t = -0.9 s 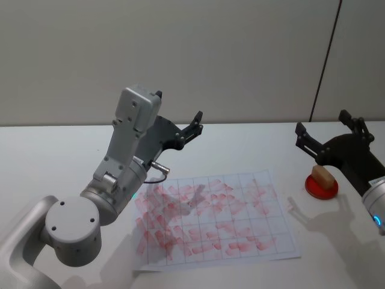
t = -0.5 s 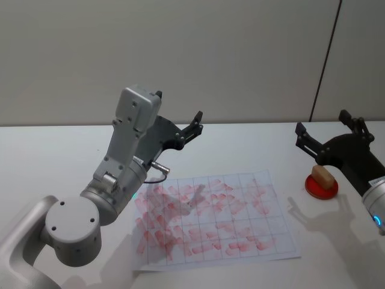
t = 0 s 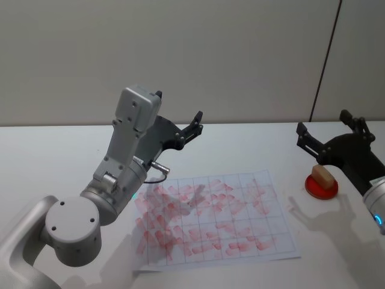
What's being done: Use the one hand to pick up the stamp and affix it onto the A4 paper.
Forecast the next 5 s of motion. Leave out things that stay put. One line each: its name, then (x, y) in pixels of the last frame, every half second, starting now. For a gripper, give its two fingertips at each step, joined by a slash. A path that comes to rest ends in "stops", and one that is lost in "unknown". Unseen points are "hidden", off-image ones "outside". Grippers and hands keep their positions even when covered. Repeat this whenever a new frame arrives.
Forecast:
wooden stamp: (323, 177) (323, 177) (323, 177) (323, 177) (324, 176) (324, 177) (324, 178) (323, 165) (300, 152) (278, 165) (267, 189)
robot's right gripper: (297, 129)/(337, 116) (310, 135)/(349, 125) (314, 154)/(349, 144) (312, 172)/(344, 161) (313, 177)/(329, 171) (317, 182)/(324, 179) (318, 184)/(325, 182) (317, 167)/(325, 165) (298, 144)/(306, 141) (269, 171)/(277, 167) (261, 195)/(268, 191)

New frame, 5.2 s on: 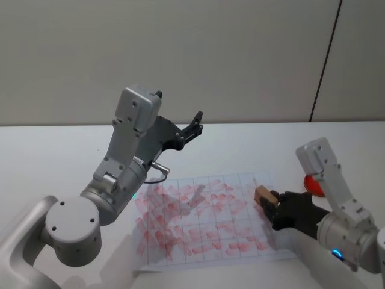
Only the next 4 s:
wooden stamp: (266, 198) (262, 210) (261, 212) (263, 207) (272, 173) (288, 151) (311, 155) (318, 167) (322, 175)
robot's right gripper: (261, 203)/(268, 199) (258, 217)/(264, 212) (258, 223)/(264, 218) (259, 219)/(265, 214) (263, 175)/(270, 171) (283, 150)/(291, 148) (305, 162)/(313, 159) (316, 174)/(324, 172) (312, 176)/(328, 171)

